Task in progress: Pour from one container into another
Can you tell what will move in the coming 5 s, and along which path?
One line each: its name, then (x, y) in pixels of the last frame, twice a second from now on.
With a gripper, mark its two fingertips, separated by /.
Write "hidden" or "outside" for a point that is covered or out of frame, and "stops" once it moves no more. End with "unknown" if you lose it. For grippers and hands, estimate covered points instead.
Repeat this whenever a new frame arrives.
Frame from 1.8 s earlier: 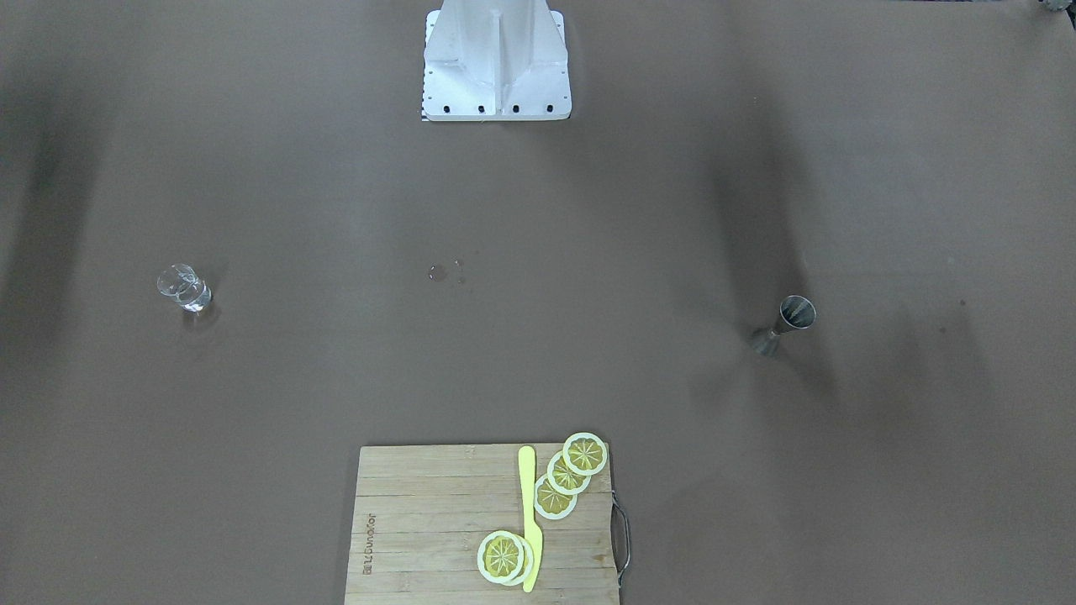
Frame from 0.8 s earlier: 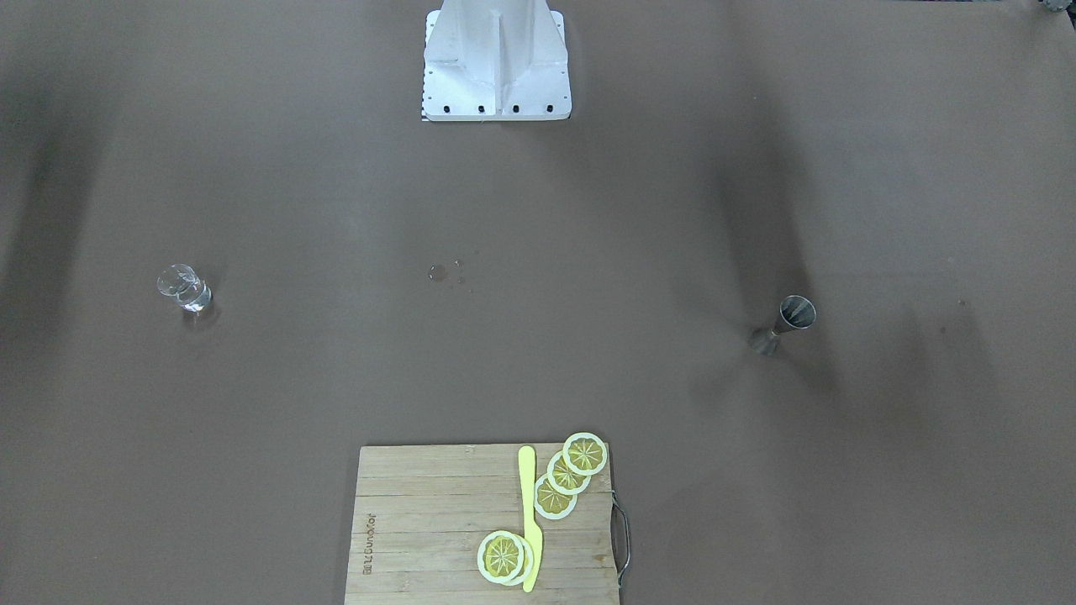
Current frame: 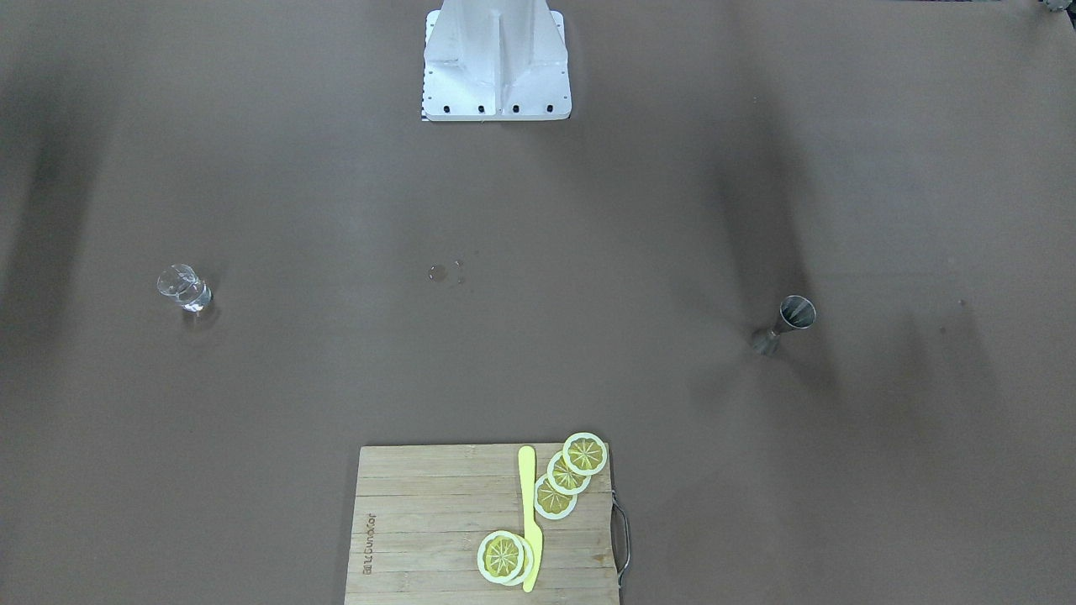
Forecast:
robot's left gripper: outside outside outside outside outside/(1058, 193) (993, 181)/(942, 189) (905, 144)/(853, 149) (859, 132)/(805, 135) (866, 137)/(811, 138) (866, 145)/(808, 145) (868, 190)/(804, 193)
robot's right gripper: outside outside outside outside outside (3, 187)/outside (32, 195)/outside (59, 198)/(1, 223) (96, 206)/(38, 232) (111, 209)/(54, 240) (128, 224)/(74, 261)

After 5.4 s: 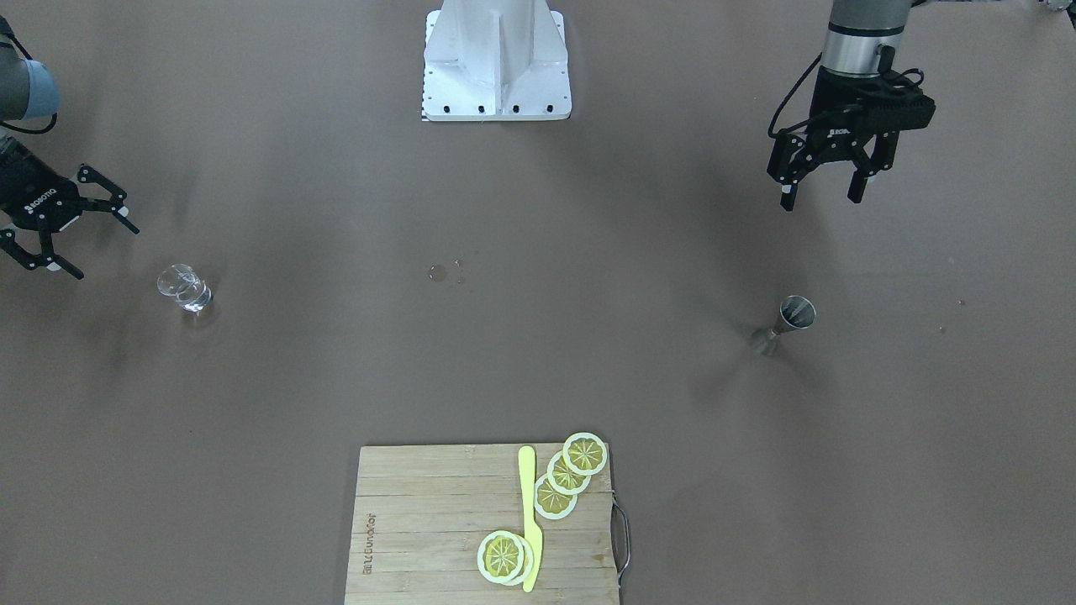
robot's left gripper: (852, 203)/(789, 209) (816, 222)/(752, 229) (807, 247)/(746, 253) (801, 257)/(741, 262) (793, 271)/(736, 276) (795, 281)/(739, 287) (811, 292)/(754, 301) (804, 310)/(747, 320) (812, 322)/(756, 334) (809, 329)/(759, 340) (802, 334)/(762, 343)
robot's right gripper: (135, 234)/(84, 275) (143, 243)/(94, 287) (149, 250)/(102, 296) (164, 254)/(119, 300) (179, 251)/(138, 300) (175, 237)/(138, 286) (166, 235)/(127, 283) (170, 239)/(131, 288) (170, 232)/(134, 282) (174, 229)/(141, 281) (166, 236)/(131, 289)

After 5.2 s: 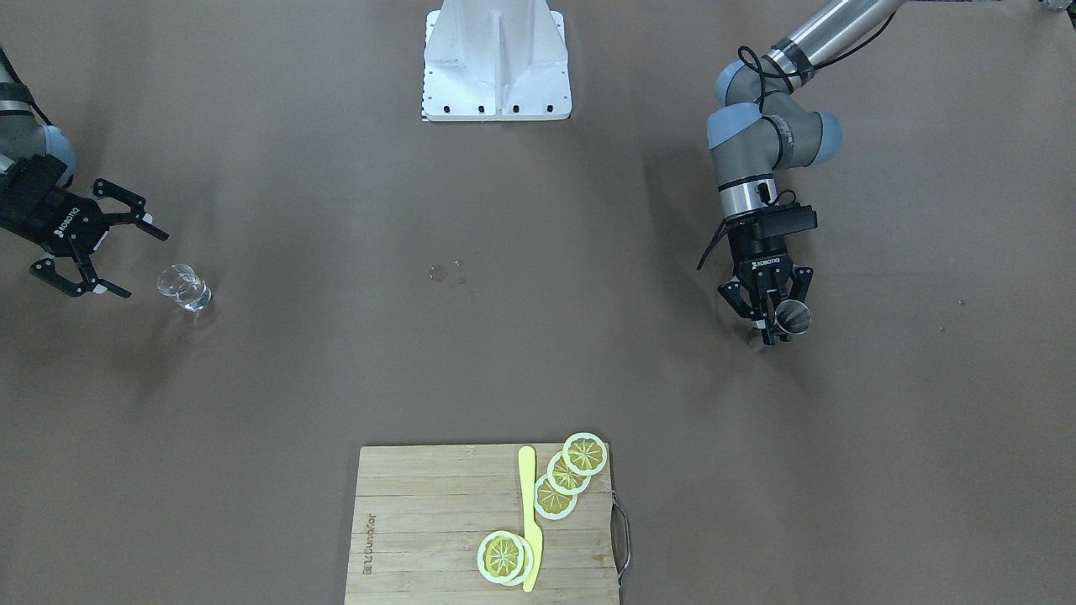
steel double-cone jigger: (782, 326) (799, 334) (753, 330) (705, 323) (668, 309) (651, 302) (645, 299) (633, 292) (609, 280) (603, 275) (615, 277)
robot's left gripper: (789, 341)/(769, 345) (801, 351)/(787, 354) (774, 352)/(758, 351) (705, 344)/(689, 340) (657, 325)/(642, 319) (651, 324)/(636, 317) (652, 325)/(636, 319) (623, 313)/(609, 305) (595, 287)/(582, 278) (602, 302)/(590, 292) (617, 301)/(604, 290)
robot's right gripper: (166, 241)/(131, 293) (173, 253)/(139, 305) (183, 267)/(150, 318) (194, 272)/(162, 321) (198, 270)/(167, 320) (202, 271)/(174, 318) (203, 276)/(178, 317) (203, 280)/(183, 313) (203, 282)/(183, 314) (204, 282)/(187, 310) (206, 275)/(188, 305)

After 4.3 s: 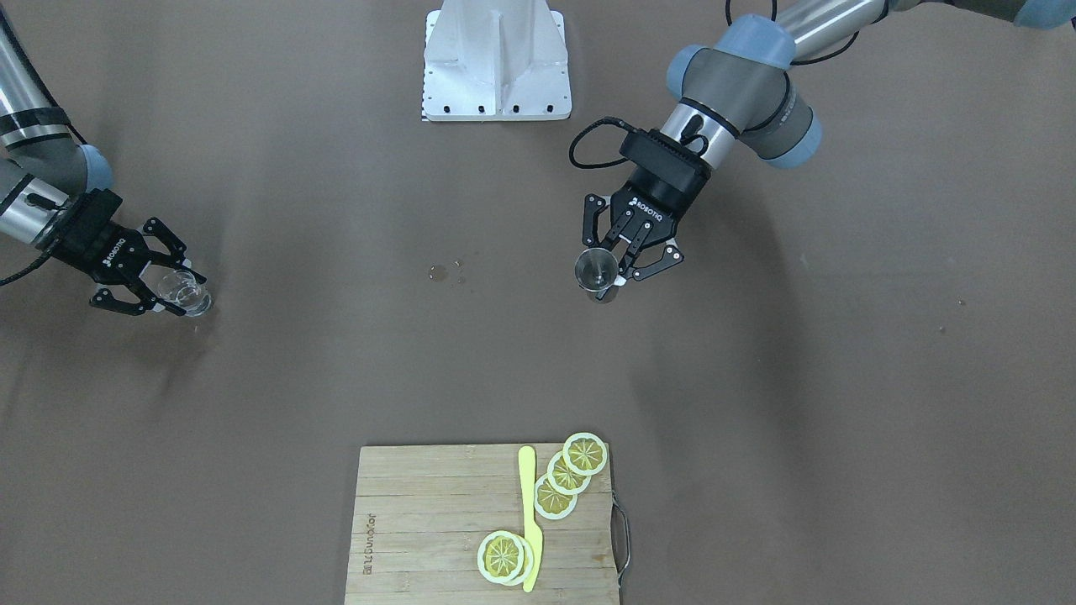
small clear glass cup: (185, 292) (185, 287) (186, 282) (198, 284) (220, 281) (241, 277) (243, 275) (245, 273) (245, 272) (256, 262) (271, 249)
steel double-cone jigger: (597, 274) (609, 276) (620, 278) (620, 282) (614, 289) (607, 296) (583, 297) (560, 297) (505, 260) (489, 245) (487, 238)
robot's left gripper: (597, 298)/(584, 289) (612, 302)/(599, 291) (620, 303)/(608, 292) (620, 305)/(607, 295) (617, 310)/(605, 299) (607, 317)/(595, 306) (590, 331)/(578, 321) (571, 325)/(560, 314) (501, 277)/(493, 266) (487, 261)/(481, 250) (486, 257)/(480, 246)
robot's right gripper: (203, 284)/(185, 312) (206, 279)/(188, 308) (205, 272)/(187, 303) (219, 274)/(200, 308) (246, 269)/(227, 306) (265, 267)/(247, 304) (268, 264)/(250, 301) (269, 262)/(251, 299) (268, 262)/(250, 299) (268, 259)/(251, 295) (276, 246)/(260, 282)

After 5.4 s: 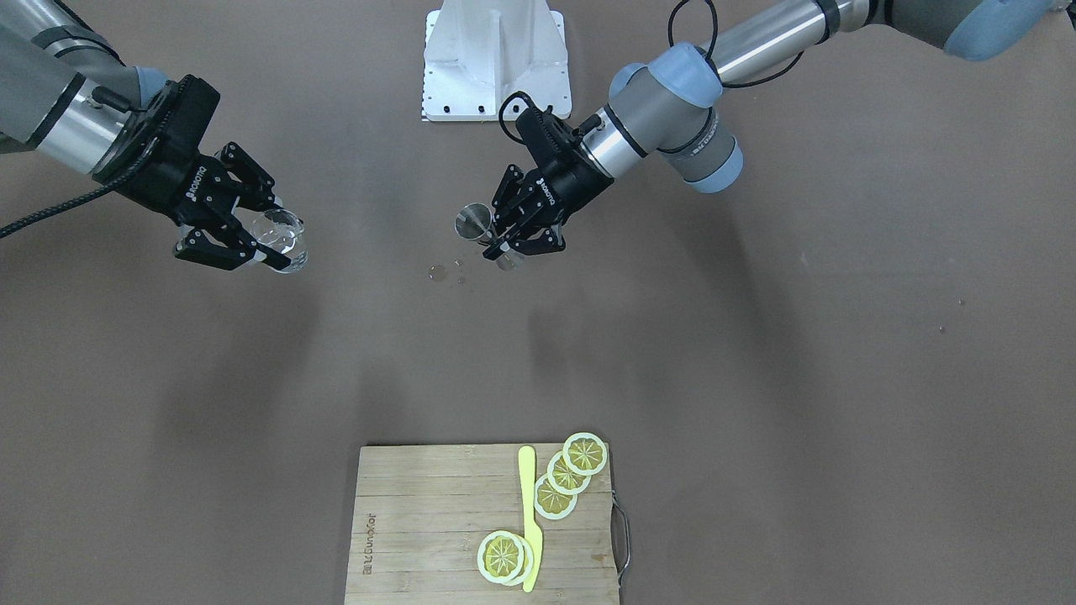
small clear glass cup: (281, 240) (326, 223) (371, 205) (396, 198) (403, 200) (416, 202) (430, 203) (438, 206) (446, 208) stops
steel double-cone jigger: (486, 234) (498, 234) (510, 235) (511, 233) stops
robot's left gripper: (486, 257)/(480, 246) (489, 254)/(484, 243) (506, 242)/(501, 231) (508, 258)/(503, 247) (497, 251)/(492, 239) stops
robot's right gripper: (300, 231)/(289, 265) (348, 200)/(345, 231) (393, 188)/(395, 218) (407, 186)/(410, 215) (410, 191)/(414, 220) (420, 196)/(425, 225) (433, 196)/(440, 225) (446, 194)/(454, 222) stops

